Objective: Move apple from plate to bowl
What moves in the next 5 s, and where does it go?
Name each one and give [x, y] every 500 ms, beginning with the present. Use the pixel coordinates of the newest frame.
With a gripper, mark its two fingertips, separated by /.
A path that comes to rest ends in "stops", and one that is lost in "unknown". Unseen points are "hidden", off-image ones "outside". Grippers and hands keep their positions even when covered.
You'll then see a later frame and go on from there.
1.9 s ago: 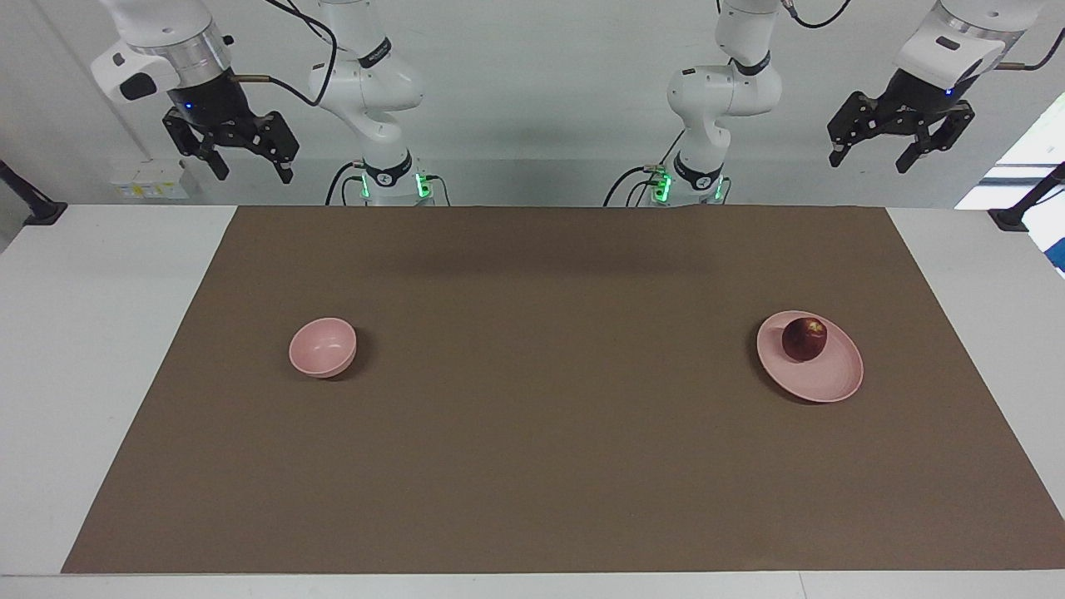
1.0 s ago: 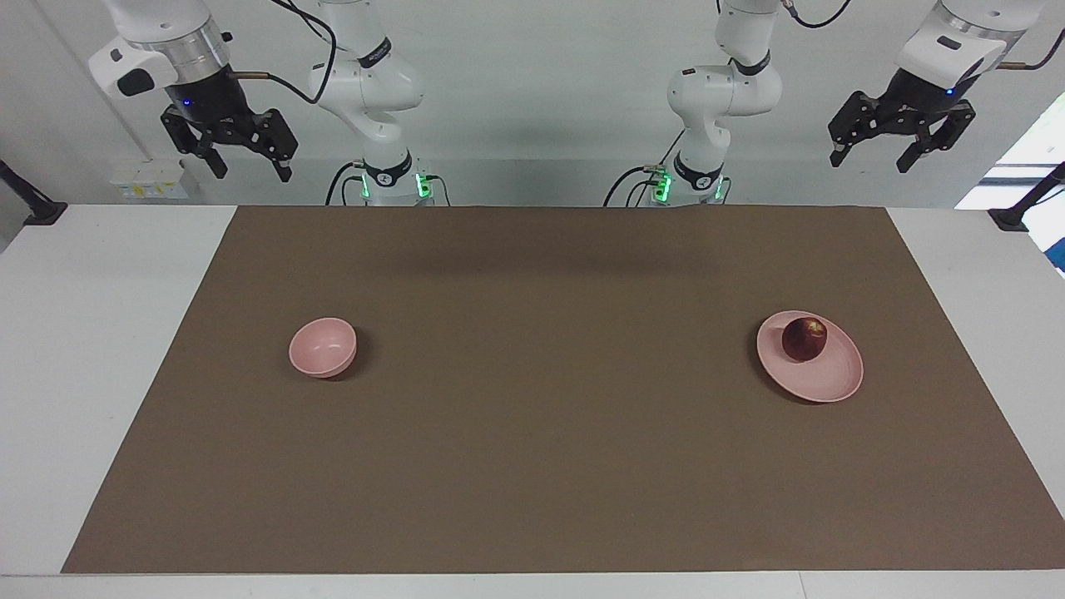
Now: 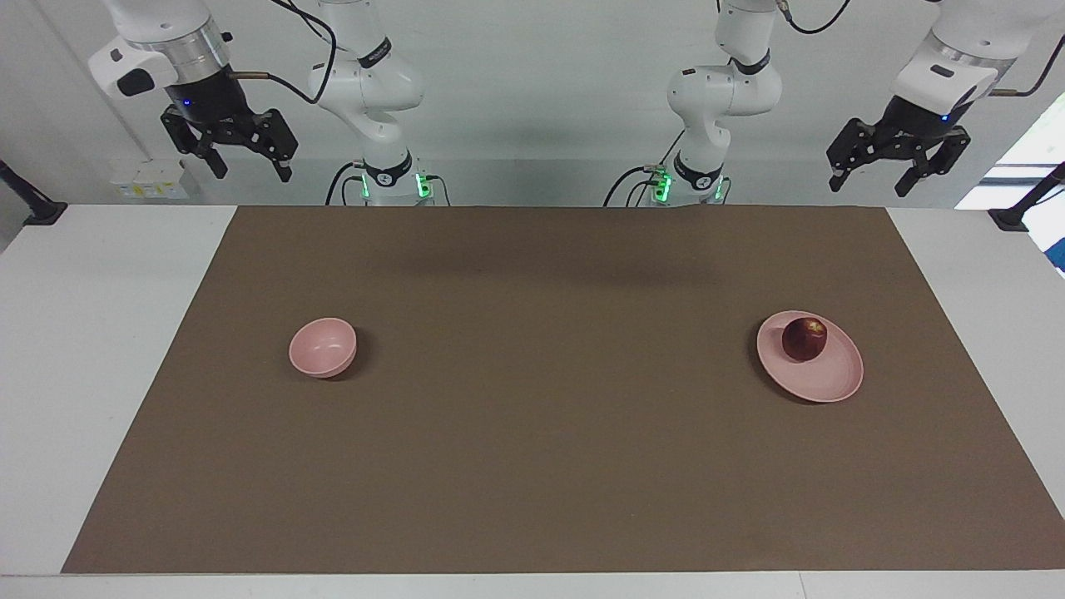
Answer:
dark red apple: [804, 339] [804, 339] [804, 339] [804, 339] [804, 339] [806, 342] [788, 319] [734, 293] [669, 269] [624, 240] [591, 220]
robot's left gripper: [837, 189]/[898, 193] [807, 261]/[863, 266] [796, 295]/[848, 302] [784, 327]/[832, 333] [785, 335]/[831, 342] [790, 340]/[824, 345] [781, 317]/[815, 324] [718, 291]/[746, 303] [663, 261]/[684, 277] [618, 227]/[632, 249] [583, 210]/[593, 235]
robot's right gripper: [224, 174]/[285, 177] [224, 174]/[285, 177] [224, 174]/[285, 177] [224, 174]/[285, 177] [224, 174]/[285, 177] [224, 174]/[285, 177] [223, 172]/[283, 176] [227, 170]/[289, 171] [271, 177]/[325, 174] [344, 164]/[382, 171] [406, 146]/[432, 164]

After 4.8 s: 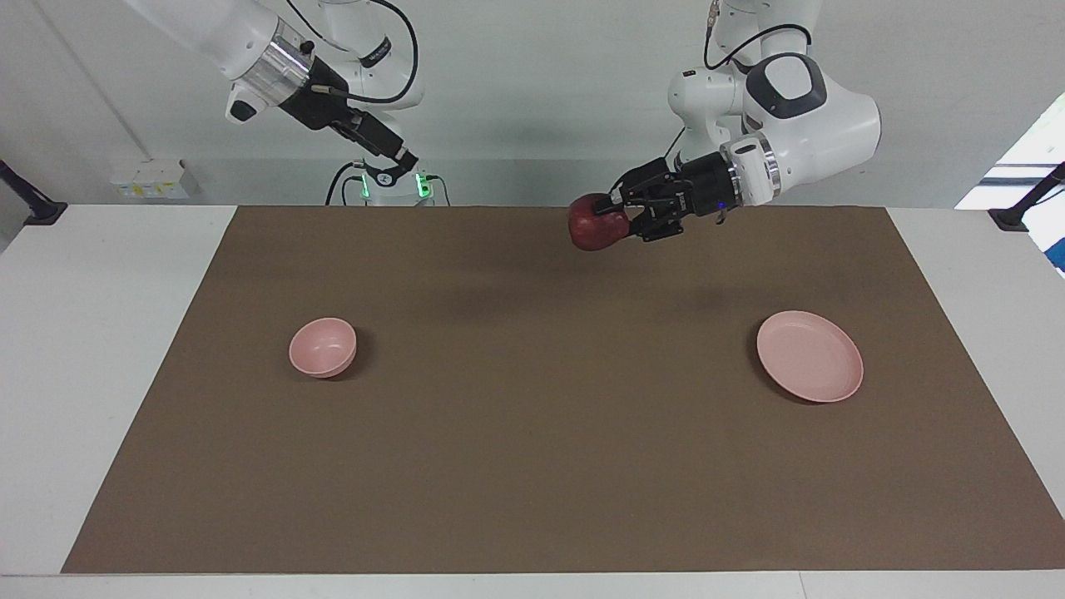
dark red apple: [597, 221] [580, 218] [563, 214] [543, 206] [542, 204] [545, 200] [546, 197] [542, 198] [514, 206] [478, 220] [408, 257]
robot's left gripper: [596, 211]/[607, 235] [578, 208]/[585, 233] [567, 201]/[574, 228] [541, 193]/[552, 220] [541, 191]/[551, 219] [540, 187]/[551, 215] [541, 184]/[552, 212] [541, 183]/[552, 211] [547, 173]/[562, 213] [546, 197]/[580, 230] [620, 235]/[663, 253]
robot's right gripper: [384, 151]/[414, 165] [438, 148]/[461, 171] [468, 168]/[482, 196] [509, 191]/[525, 220] [517, 196]/[534, 227] [529, 194]/[549, 224] [535, 196]/[553, 221] [535, 195]/[553, 220] [526, 198]/[545, 221] [465, 223]/[491, 238] [391, 263]/[428, 265]

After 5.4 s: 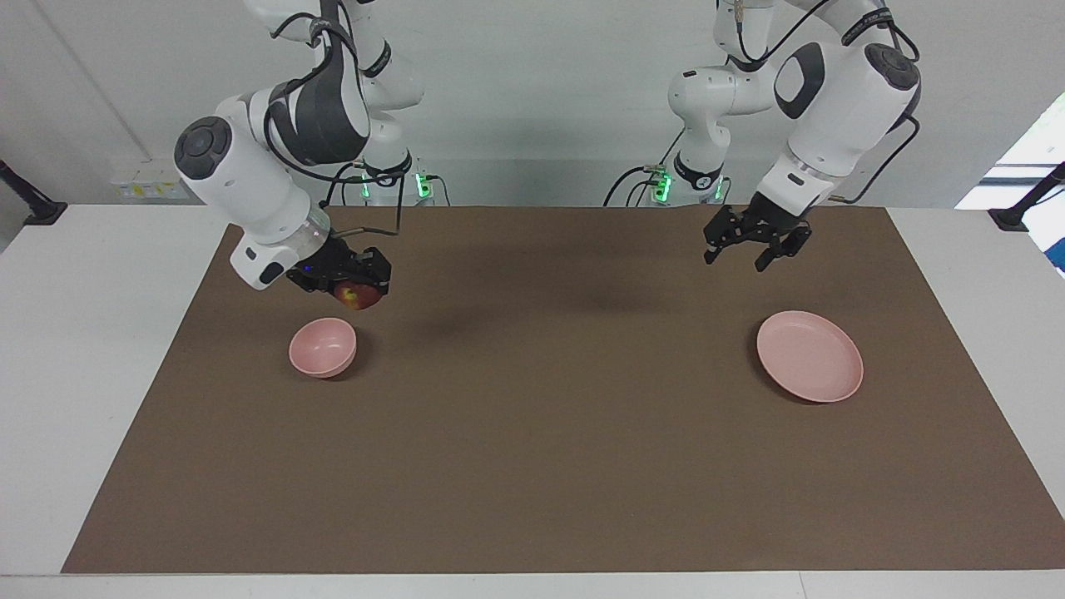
dark red apple: [358, 288] [326, 318] [316, 333] [316, 340] [318, 346] stops
robot's left gripper: [712, 262]/[759, 269] [791, 263]/[847, 269] [823, 215]/[884, 222] [825, 187]/[885, 194] [825, 186]/[885, 193] [828, 187]/[889, 192] [831, 185]/[892, 190] [833, 181]/[895, 186] stops
robot's right gripper: [343, 296]/[384, 291] [309, 329]/[351, 320] [301, 342]/[341, 333] [301, 348]/[341, 339] [303, 353]/[342, 344] [304, 356]/[342, 347] [305, 357]/[344, 348] [306, 357]/[344, 348] [307, 357]/[345, 349] [304, 357]/[346, 348] [298, 358]/[345, 349]

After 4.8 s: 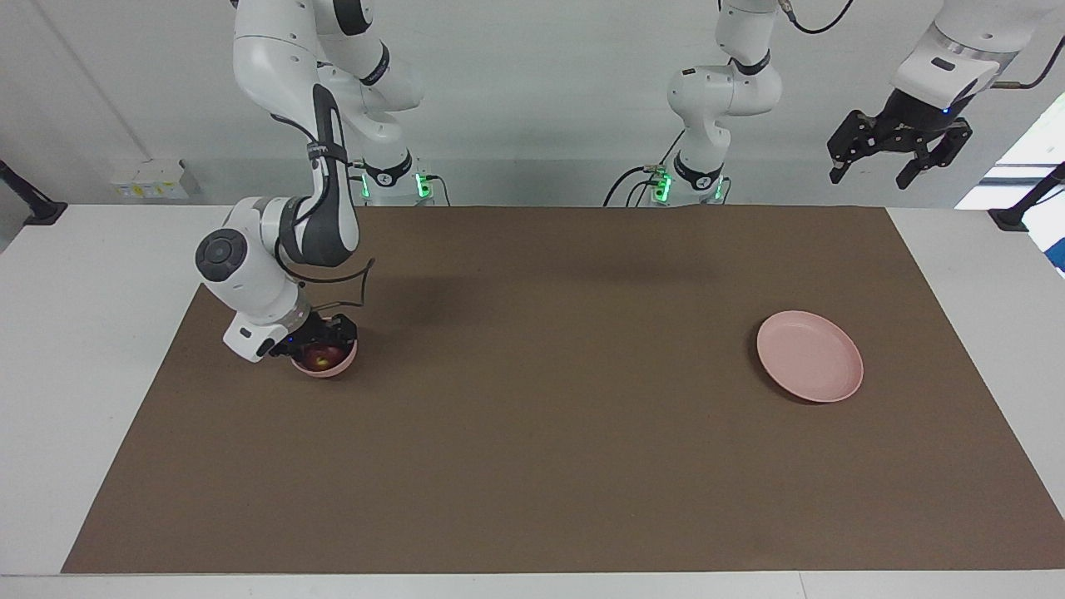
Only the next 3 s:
robot's right gripper: [301, 357]/[347, 347] [289, 341]/[338, 337] [266, 286]/[319, 287] [238, 211]/[296, 213] [219, 159]/[280, 161] stops

